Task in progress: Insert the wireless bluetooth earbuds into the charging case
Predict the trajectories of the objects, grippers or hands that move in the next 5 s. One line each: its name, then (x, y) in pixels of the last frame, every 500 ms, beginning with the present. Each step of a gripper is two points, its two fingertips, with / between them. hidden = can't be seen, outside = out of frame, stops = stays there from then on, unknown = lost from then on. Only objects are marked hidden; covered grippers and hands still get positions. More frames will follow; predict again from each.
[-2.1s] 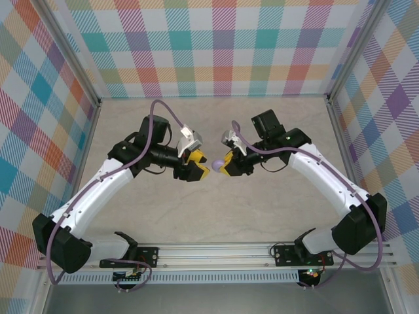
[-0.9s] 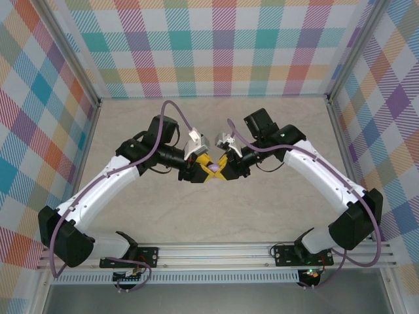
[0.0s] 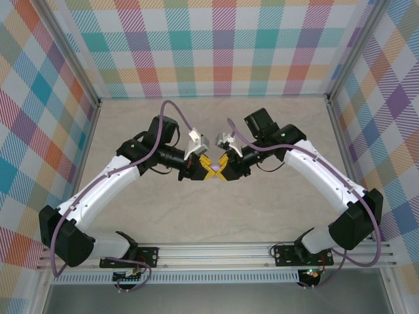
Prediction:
purple charging case: (215, 171) (214, 165) (213, 164) (212, 162) (212, 161) (213, 159) (214, 154) (214, 150) (215, 145) stops
robot's left gripper: (213, 169)/(213, 173) (211, 164)/(212, 167) (212, 163)/(212, 167) (212, 163)/(213, 168) (213, 164)/(213, 168) (212, 163)/(213, 167) (213, 162)/(214, 166) (215, 152)/(216, 155) (217, 148)/(218, 152) (213, 148)/(215, 152) (212, 149)/(214, 153)
robot's right gripper: (218, 175)/(218, 170) (219, 170)/(219, 165) (218, 167)/(219, 164) (217, 165)/(217, 162) (217, 166)/(217, 161) (220, 159)/(222, 153) (225, 152)/(229, 143) (236, 147)/(245, 145) (234, 160)/(241, 161) (231, 156)/(235, 157) (232, 162)/(233, 162)

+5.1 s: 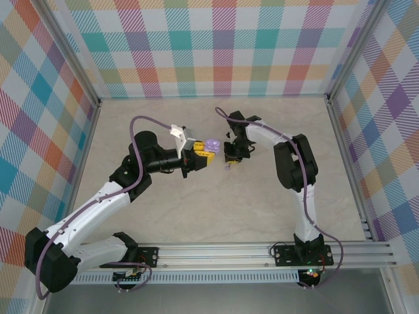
purple charging case: (212, 147) (212, 147) (211, 146) (210, 146) (210, 146) (210, 146) (210, 146) (211, 146) (213, 144) (215, 141) (218, 139)
purple earbud: (228, 162) (223, 162) (223, 162) (223, 162) hidden hidden (223, 160) (237, 153) hidden hidden (219, 137)
robot's left gripper: (212, 149)/(213, 153) (212, 149)/(213, 153) (211, 149)/(213, 153) (210, 149)/(212, 153) (210, 149)/(211, 153) (210, 149)/(211, 153) (209, 149)/(211, 153) (211, 149)/(213, 152) (210, 149)/(213, 151) (216, 143)/(218, 145) (220, 142)/(222, 144)
robot's right gripper: (231, 161)/(232, 161) (224, 159)/(227, 159) (221, 159)/(227, 158) (218, 158)/(224, 155) (221, 160)/(225, 156) (222, 160)/(226, 157) (224, 159)/(226, 157) (237, 151)/(239, 151) (237, 133)/(239, 133) (226, 124)/(229, 123) (220, 126)/(223, 125)

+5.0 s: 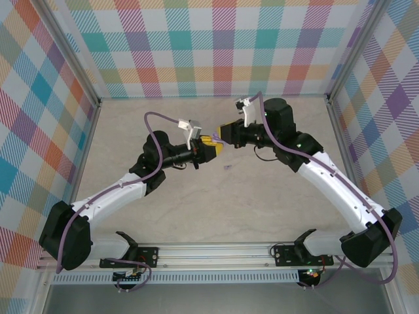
robot's right gripper: (220, 127)/(223, 125) (220, 126)/(223, 125) (220, 127)/(223, 126) (219, 128)/(222, 127) (218, 129)/(221, 127) (217, 134)/(222, 131) (215, 133)/(224, 127) (225, 128)/(235, 124) (226, 134)/(232, 132) (223, 134)/(230, 131) (242, 135)/(252, 134)

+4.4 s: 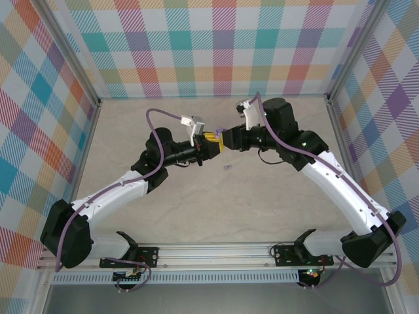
purple charging case: (221, 134) (213, 138) (205, 141) stops
purple earbud: (222, 135) (214, 138) (206, 142) stops
robot's left gripper: (223, 138)/(225, 140) (215, 141)/(218, 143) (204, 146)/(207, 148) stops
robot's right gripper: (223, 134)/(229, 131) (242, 133)/(252, 132) (232, 159)/(236, 158) (229, 163)/(231, 162) (230, 163)/(231, 163) (230, 166)/(232, 166) (230, 165)/(234, 164) (223, 165)/(230, 163) (225, 169)/(231, 166) stops

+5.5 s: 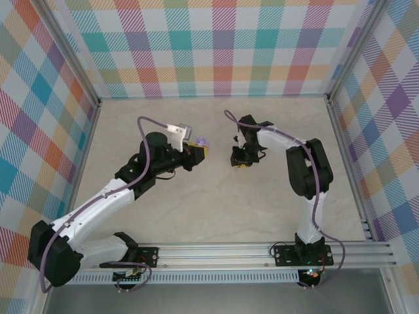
purple charging case: (202, 143) (200, 154) (207, 153) stops
purple earbud: (203, 143) (201, 154) (208, 153) (212, 152) stops
robot's left gripper: (201, 147)/(205, 148) (201, 157)/(204, 157) (208, 156)/(211, 157) (212, 155)/(214, 157) (212, 155)/(214, 157) (209, 156)/(212, 158) stops
robot's right gripper: (236, 165)/(240, 165) (233, 150)/(237, 150) (227, 137)/(230, 137) (218, 141)/(222, 140) (218, 141)/(221, 140) (220, 141)/(223, 140) (220, 145)/(223, 144) (218, 146)/(221, 145) (217, 148)/(220, 147) stops

